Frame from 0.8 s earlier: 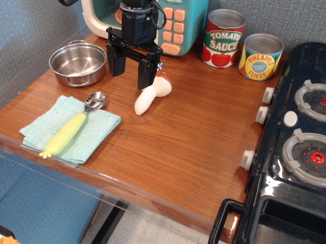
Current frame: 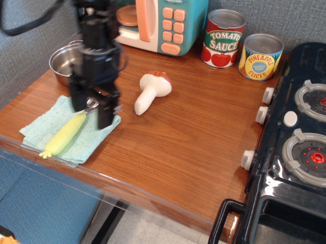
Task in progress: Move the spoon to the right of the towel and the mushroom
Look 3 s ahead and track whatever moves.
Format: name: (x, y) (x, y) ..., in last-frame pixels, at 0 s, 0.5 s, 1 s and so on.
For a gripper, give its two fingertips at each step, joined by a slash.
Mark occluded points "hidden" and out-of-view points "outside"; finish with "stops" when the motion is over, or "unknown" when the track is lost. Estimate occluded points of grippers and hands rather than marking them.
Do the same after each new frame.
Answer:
spoon with yellow-green handle: (72, 126) (72, 126) (71, 126) (76, 127) (117, 122) (157, 129) (176, 139)
black robot gripper: (78, 110)/(104, 127) (59, 123)/(79, 141) (54, 130)/(68, 142) (58, 133)/(70, 142) (99, 128)/(110, 137) (139, 136)/(152, 144) (159, 146)/(174, 155)

